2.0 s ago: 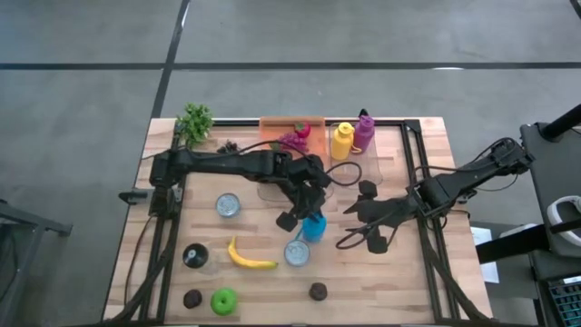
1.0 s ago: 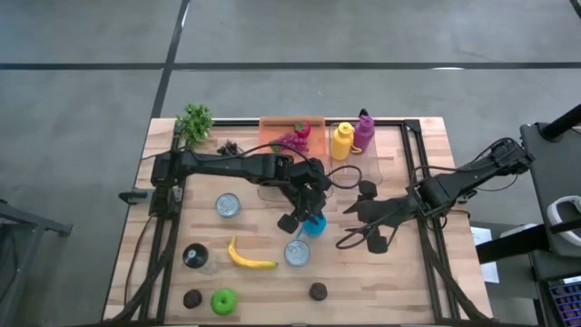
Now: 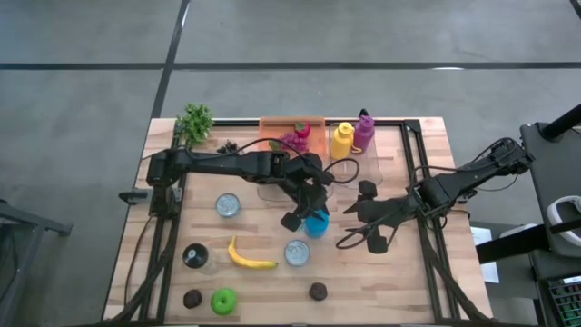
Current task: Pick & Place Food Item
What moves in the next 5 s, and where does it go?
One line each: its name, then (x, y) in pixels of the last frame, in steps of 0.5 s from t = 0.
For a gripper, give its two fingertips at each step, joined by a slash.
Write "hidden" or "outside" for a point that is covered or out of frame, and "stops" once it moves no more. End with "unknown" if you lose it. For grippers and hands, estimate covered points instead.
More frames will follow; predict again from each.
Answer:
robot's left gripper: (327, 216)/(323, 221) (324, 211)/(320, 217) (294, 213)/(290, 219) (278, 214)/(274, 220) stops
robot's right gripper: (346, 230)/(344, 215) (346, 230)/(344, 215) (335, 224)/(335, 208) (316, 218)/(317, 204) (316, 221)/(317, 207) (317, 219)/(318, 209) (316, 218)/(316, 211) stops

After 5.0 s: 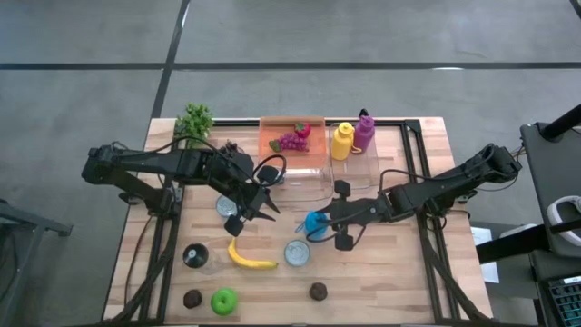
blue bottle: (315, 225) (315, 225) (316, 223) (320, 212) (345, 174) (366, 151) (371, 150) (371, 152) stops
robot's right gripper: (316, 220)/(316, 215) (316, 219)/(316, 216) (317, 217)/(317, 214) (325, 206)/(325, 203) (353, 167)/(354, 164) (375, 140)/(377, 138) (378, 135)/(380, 134) (377, 137)/(379, 136) (376, 141)/(378, 140) (373, 142)/(380, 139) (374, 138)/(384, 134)

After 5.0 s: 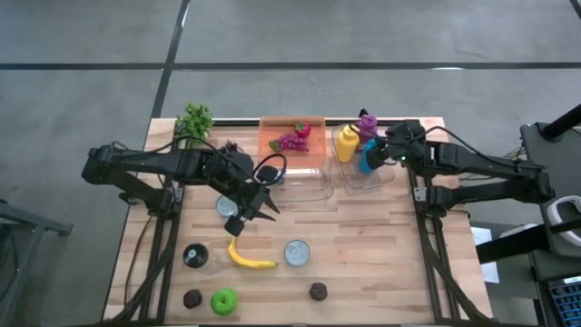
robot's left gripper: (279, 213)/(275, 220) (278, 213)/(274, 220) (277, 212)/(273, 218) (267, 187)/(267, 194) (246, 163)/(249, 167) (237, 152)/(241, 156) (224, 154)/(228, 158) (214, 188)/(216, 194) (198, 231)/(196, 238) (197, 241)/(194, 248) (201, 243)/(198, 250)
robot's right gripper: (374, 138)/(384, 134) (363, 146)/(369, 140) (343, 176)/(344, 174) (331, 203)/(331, 203) (317, 213)/(317, 213) (316, 214)/(316, 214) (316, 214)/(316, 214) (316, 214)/(316, 214) (315, 214)/(315, 214) (315, 226)/(315, 226) (317, 243)/(317, 243)

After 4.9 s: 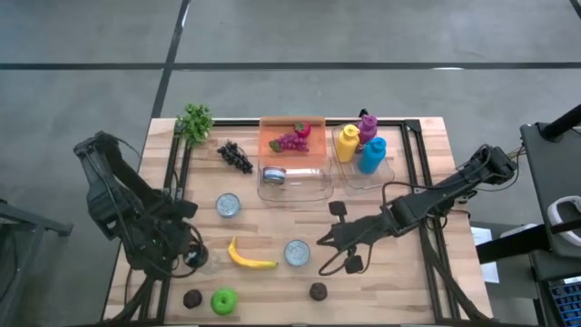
robot's left gripper: (200, 242)/(197, 250) (202, 244)/(198, 252) (202, 245)/(198, 251) (202, 244)/(198, 251) (196, 247)/(192, 254) (195, 248)/(191, 255) (195, 249)/(191, 255) (197, 245)/(189, 258) (203, 246)/(189, 268) (202, 242)/(191, 268) (200, 244)/(193, 260)

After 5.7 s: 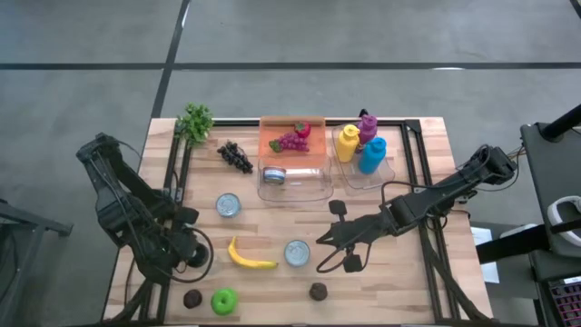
clear bottle with black cap: (203, 259) (204, 259) (204, 259) (206, 258) (214, 251) (223, 244) (238, 236) (264, 227) (286, 220) (294, 221) (302, 221)
robot's left gripper: (199, 246)/(194, 257) (198, 248)/(195, 255) (198, 249)/(195, 256) (199, 249)/(197, 255) (200, 248)/(198, 254) (203, 240)/(200, 246) (224, 216)/(223, 222) (250, 211)/(248, 217) (282, 207)/(280, 214) (296, 203)/(294, 208) (303, 209)/(301, 214)
robot's right gripper: (317, 243)/(317, 243) (317, 243)/(317, 243) (317, 243)/(317, 243) (317, 243)/(317, 243) (317, 243)/(317, 243) (317, 243)/(317, 243) (317, 243)/(317, 243) (317, 243)/(317, 243) (327, 241)/(327, 241) stops

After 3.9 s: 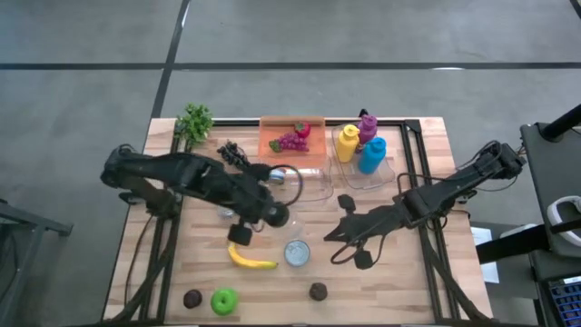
clear bottle with black cap: (284, 220) (292, 220) (300, 221) (306, 222) (303, 222) (301, 222) (297, 220) stops
robot's left gripper: (276, 208)/(274, 214) (295, 204)/(293, 209) (303, 207)/(301, 213) (304, 210)/(301, 216) (300, 211)/(298, 216) (298, 210)/(295, 216) (299, 209)/(296, 218) (299, 207)/(296, 215) (277, 204)/(277, 204) (260, 210)/(260, 210) (259, 222)/(259, 223)

